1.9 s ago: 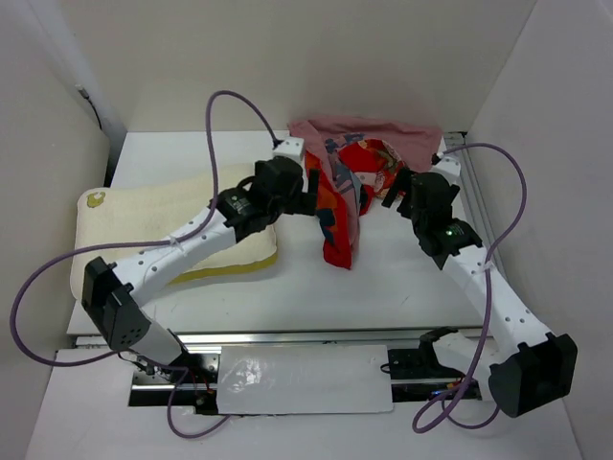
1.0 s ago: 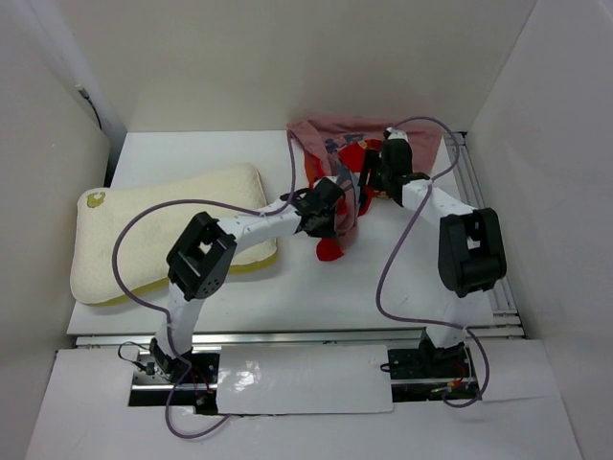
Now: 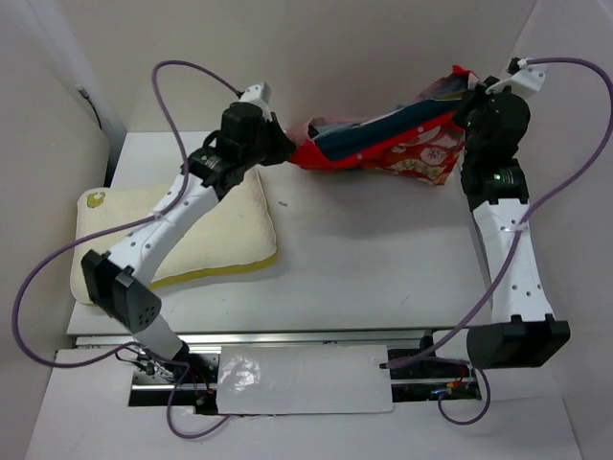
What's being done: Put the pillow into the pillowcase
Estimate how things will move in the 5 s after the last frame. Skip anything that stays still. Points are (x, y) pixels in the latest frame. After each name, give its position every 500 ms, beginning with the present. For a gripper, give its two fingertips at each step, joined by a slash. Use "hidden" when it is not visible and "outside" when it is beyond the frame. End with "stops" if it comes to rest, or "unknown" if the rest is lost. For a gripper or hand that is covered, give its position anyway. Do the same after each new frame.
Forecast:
pink and red patterned pillowcase: (391, 137) (376, 152) (366, 167) (368, 183) (373, 202) (374, 209) (374, 209) (374, 209) (373, 209) (367, 212) (365, 213)
robot's left gripper: (293, 146)/(293, 146) (287, 139)/(287, 139) (316, 98)/(316, 98) (302, 143)/(303, 143) (250, 189)/(279, 185) (289, 220)/(318, 226) (289, 228)/(304, 230) (292, 218)/(292, 218) (292, 208)/(292, 208) (274, 193)/(274, 193) (275, 192)/(275, 192)
robot's right gripper: (471, 93)/(471, 93) (449, 106)/(449, 106) (471, 32)/(471, 32) (406, 154)/(407, 154) (325, 261)/(352, 257) (352, 241)/(383, 242) (347, 250)/(371, 251) (345, 255)/(369, 257) (352, 252)/(358, 253) (422, 239)/(424, 241) (331, 256)/(355, 254)

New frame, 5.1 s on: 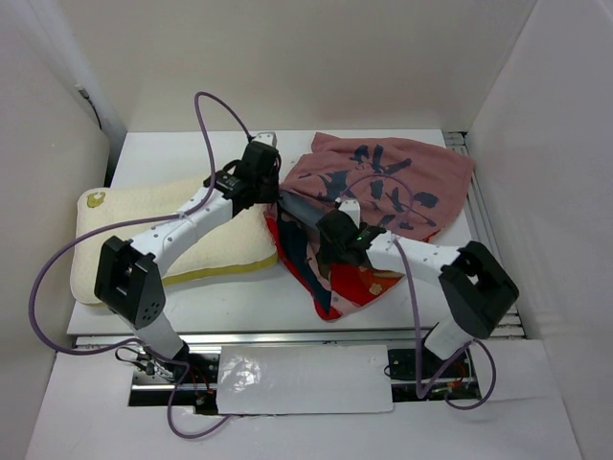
pink and red patterned pillowcase: (365, 213) (367, 211) (375, 198) (336, 178) (331, 178) (335, 179) (352, 181) (377, 186) (379, 185) (379, 168) (377, 190)
robot's left gripper: (275, 193)/(275, 193) (271, 188)/(271, 188) (293, 167)/(293, 167) (217, 143)/(217, 143) (243, 155)/(243, 155) (239, 151)/(239, 151) (277, 155)/(277, 155) (287, 173)/(287, 173) (284, 174)/(284, 174) (290, 125)/(290, 125) (266, 176)/(288, 172)
robot's right gripper: (329, 255)/(353, 254) (372, 250)/(372, 250) (432, 227)/(432, 227) (496, 210)/(496, 210) (344, 186)/(368, 189) (334, 205)/(352, 210) (416, 199)/(430, 209) (376, 186)/(399, 193) (405, 218)/(406, 219) (456, 122)/(456, 122) (393, 258)/(409, 264)

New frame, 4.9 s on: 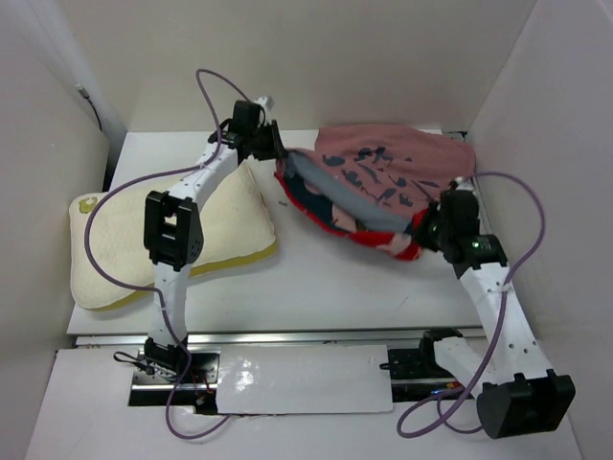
cream pillow with yellow edge: (170, 235) (170, 235) (172, 234) (176, 239) (179, 245) (188, 251) (193, 254) (189, 250) (181, 248) stops
pink and red patterned pillowcase: (379, 185) (370, 204) (370, 204) (370, 204) (370, 204) (370, 204) (370, 204) (370, 202) stops
robot's left gripper: (279, 156)/(286, 155) (235, 163)/(265, 159) (232, 230)/(253, 227) (231, 236)/(231, 236) (235, 247)/(235, 247) (252, 260)/(252, 260) (256, 267)/(256, 267) (254, 260)/(254, 260) (244, 245)/(244, 245) stops
robot's right gripper: (412, 233)/(416, 235) (363, 266)/(386, 265) (339, 244)/(364, 239) (330, 242)/(353, 233) (336, 240)/(356, 233) (336, 246)/(339, 245) (331, 243)/(347, 236) (339, 236)/(355, 229) (334, 239)/(351, 231) (333, 241)/(347, 232) (336, 234)/(336, 234)

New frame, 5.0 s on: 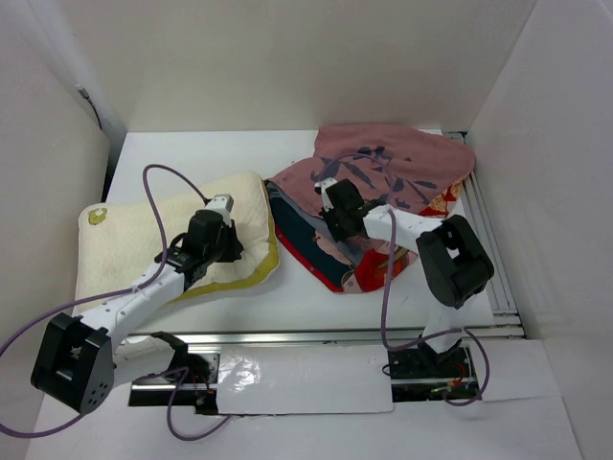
cream pillow with yellow edge: (177, 247) (180, 249) (209, 267) (237, 263) (245, 235) (252, 231) (236, 239) (234, 239) (238, 235) (250, 228) (265, 227)
pink and red patterned pillowcase: (367, 199) (365, 199) (364, 199) (368, 194) (369, 188) (374, 186) (366, 192) (365, 193) (365, 192) (365, 186) (367, 185)
robot's left gripper: (240, 246)/(240, 246) (243, 252)/(243, 252) (269, 286)/(269, 286) (298, 267)/(298, 267) (311, 204)/(311, 204) (292, 203)/(322, 197) (257, 239)/(289, 243) (231, 244)/(263, 244) (246, 266)/(274, 276) (285, 236)/(285, 236) (300, 231)/(311, 231)
robot's right gripper: (335, 234)/(335, 234) (335, 208)/(335, 208) (337, 200)/(337, 200) (333, 200)/(333, 200) (331, 219)/(331, 219) (335, 215)/(335, 215) (338, 218)/(338, 218) (337, 221)/(337, 221) (332, 223)/(332, 223) (319, 226)/(319, 226) (307, 218)/(307, 218)

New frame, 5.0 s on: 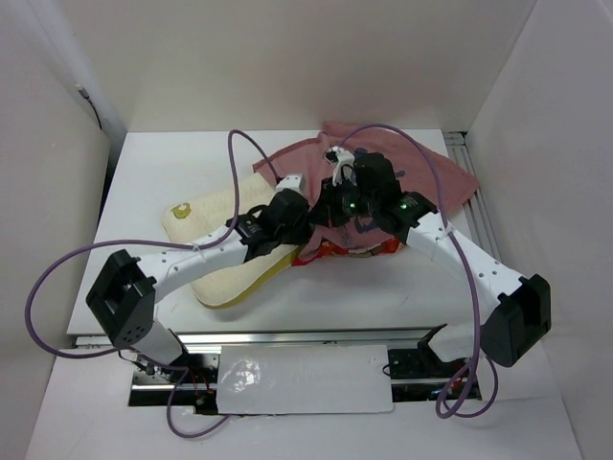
cream pillow with yellow edge: (266, 227) (266, 231) (270, 230) (276, 230) (283, 233) (289, 235) (291, 235) (292, 234) (288, 229) (281, 221) (278, 215)
pink and red patterned pillowcase: (367, 185) (367, 188) (367, 189) (366, 194) (364, 204) (362, 214) (362, 216) (363, 214) (360, 211) (353, 211) (346, 209)
robot's left gripper: (300, 231)/(311, 231) (243, 257)/(275, 259) (264, 263)/(264, 263) (289, 252)/(289, 252) (268, 261)/(287, 266) (203, 254)/(234, 239) (201, 249)/(226, 236) (223, 242)/(223, 242) (221, 230)/(221, 230) (223, 206)/(223, 206) (226, 197)/(226, 197)
robot's right gripper: (307, 218)/(307, 218) (325, 220)/(325, 220) (321, 223)/(321, 223) (296, 237)/(296, 237) (287, 251)/(287, 251) (290, 256)/(306, 246) (253, 179)/(271, 167) (264, 173)/(265, 173) (254, 167)/(254, 167) (235, 154)/(235, 154) (225, 159)/(225, 159)

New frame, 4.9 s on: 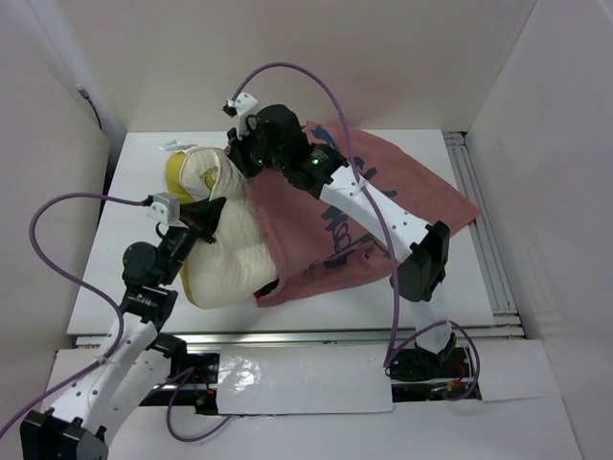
cream pillow with yellow edge: (277, 215) (286, 218) (290, 223) (309, 226) (312, 226) (312, 226) (317, 225) (324, 207) (323, 208) (328, 204) (332, 209)
pink and red patterned pillowcase: (346, 210) (345, 206) (343, 218) (354, 215) (357, 218) (359, 221) (362, 217) (365, 203) (365, 203) (365, 200) (367, 207)
robot's left gripper: (224, 195)/(224, 195) (238, 210)/(238, 210) (241, 217)/(241, 217) (254, 219)/(254, 219) (229, 213)/(253, 208) (232, 263)/(255, 258) (259, 274)/(259, 274) (259, 250)/(270, 248) (252, 272)/(274, 268) (281, 263)/(281, 263) (300, 239)/(300, 239)
robot's right gripper: (226, 160)/(226, 160) (220, 169)/(220, 169) (219, 178)/(219, 178) (213, 189)/(213, 189) (226, 195)/(248, 184) (284, 227)/(311, 216) (290, 239)/(317, 229) (304, 207)/(332, 199) (318, 284)/(343, 271) (328, 267)/(328, 267) (277, 281)/(277, 281)

